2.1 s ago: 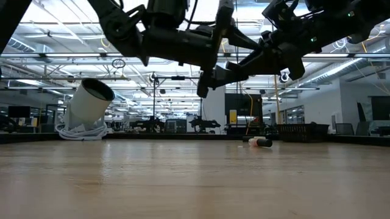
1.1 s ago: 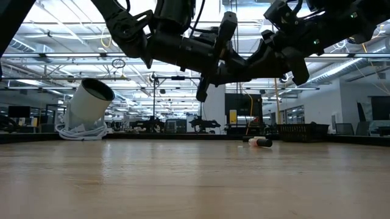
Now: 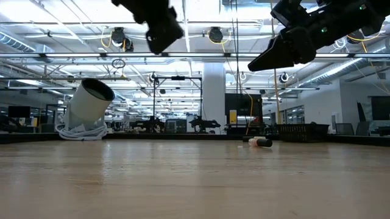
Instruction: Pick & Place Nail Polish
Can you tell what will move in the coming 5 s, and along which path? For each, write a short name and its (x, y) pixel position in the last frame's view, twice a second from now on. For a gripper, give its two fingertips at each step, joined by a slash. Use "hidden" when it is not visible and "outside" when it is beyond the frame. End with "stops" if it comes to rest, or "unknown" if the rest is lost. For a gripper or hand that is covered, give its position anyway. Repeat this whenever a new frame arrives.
mauve nail polish bottle with black cap: hidden hidden hidden hidden (208, 51) (207, 54) (208, 50) (210, 45) (211, 39) (212, 31) (213, 29)
robot's left gripper: (183, 32)/(185, 35) (179, 54)/(181, 57) (180, 127)/(181, 126) (216, 3)/outside (221, 50)/(222, 45) (221, 52)/(222, 47) (227, 50)/(228, 45) (230, 43)/(231, 38) (231, 39)/(232, 33) (233, 29)/(234, 23) (234, 22)/(234, 11)
robot's right gripper: (252, 66)/(251, 66) (251, 66)/(251, 66) (251, 66)/(251, 66) (251, 66)/(251, 66) (233, 53)/(230, 52) (219, 46)/(218, 46) (219, 49)/(218, 48) (218, 47)/(218, 46) (219, 50)/(218, 48) (218, 45)/(217, 41) (218, 43)/(217, 40)

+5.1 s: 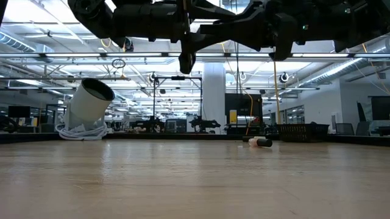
mauve nail polish bottle with black cap: (213, 29) (226, 41) (238, 80) hidden hidden hidden hidden hidden hidden hidden hidden
robot's left gripper: (234, 25)/(235, 9) (229, 47)/(234, 17) (219, 60)/(226, 37) (217, 62)/(225, 43) (216, 69)/(224, 52) stops
robot's right gripper: (218, 44)/(218, 41) (220, 53)/(219, 50) (232, 83)/(231, 79) (264, 91)/(266, 88) (299, 108)/(303, 106) (297, 111)/(309, 106) (262, 90)/(266, 95) (264, 106)/(267, 114) (264, 137)/(269, 137) (268, 141)/(270, 139) (268, 140)/(268, 140)

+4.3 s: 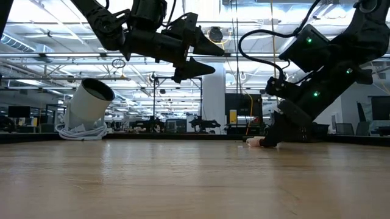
peach nail polish bottle with black cap: (258, 142) (256, 138) (253, 135) hidden hidden hidden hidden hidden hidden (266, 71) (269, 74)
robot's right gripper: (267, 140)/(271, 139) (268, 141)/(269, 140) (266, 139)/(267, 138) (262, 96)/(261, 93) (267, 63)/(266, 61) outside outside outside outside (273, 69)/(273, 69) (277, 77)/(277, 77)

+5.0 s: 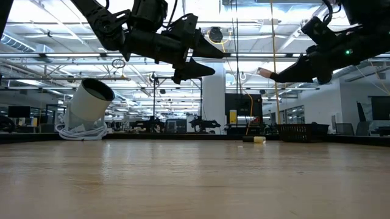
peach nail polish bottle with black cap: (269, 74) (276, 72) (283, 70) (290, 81) (296, 101) (300, 113) hidden hidden hidden hidden hidden
robot's right gripper: (277, 77)/(277, 77) (281, 75)/(281, 73) (285, 73)/(286, 71) (290, 80)/(292, 79) (305, 110)/(307, 109) (308, 115)/(312, 114) (292, 105)/(297, 105) (278, 96)/(282, 99) (269, 109)/(272, 110) (258, 132)/(261, 129) (264, 148)/(265, 145)

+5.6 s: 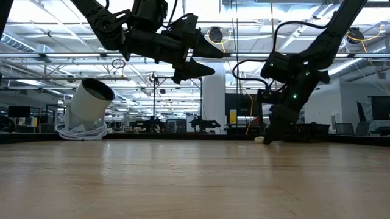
yellow nail polish bottle with black cap: (261, 140) (260, 140) (259, 140) (258, 140) (258, 140) (258, 140) (257, 140) (256, 140) (254, 140) stops
robot's right gripper: (271, 141)/(272, 141) (269, 141)/(267, 140) (290, 150)/(290, 148) (288, 150)/(291, 147) (273, 143)/(279, 142) (268, 140)/(273, 139) (265, 139)/(270, 138) (263, 141)/(269, 141) (268, 148)/(273, 146) (275, 152)/(279, 151) (276, 153)/(279, 151)

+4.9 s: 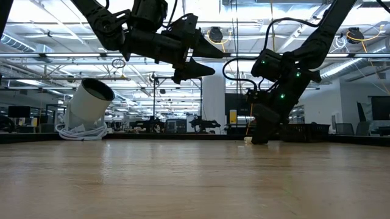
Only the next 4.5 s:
yellow nail polish bottle with black cap: (253, 140) (253, 140) (252, 140) (251, 140) (258, 132) (274, 92) (292, 34) (291, 27) (270, 66) (256, 63)
robot's right gripper: (275, 152)/(279, 151) (280, 155)/(283, 153) (280, 154)/(282, 153) (280, 154)/(280, 153) (271, 139)/(271, 139) (274, 111)/(273, 112) (289, 36)/(283, 40) (289, 43)/(283, 47) (270, 102)/(269, 100) (261, 67)/(261, 64)

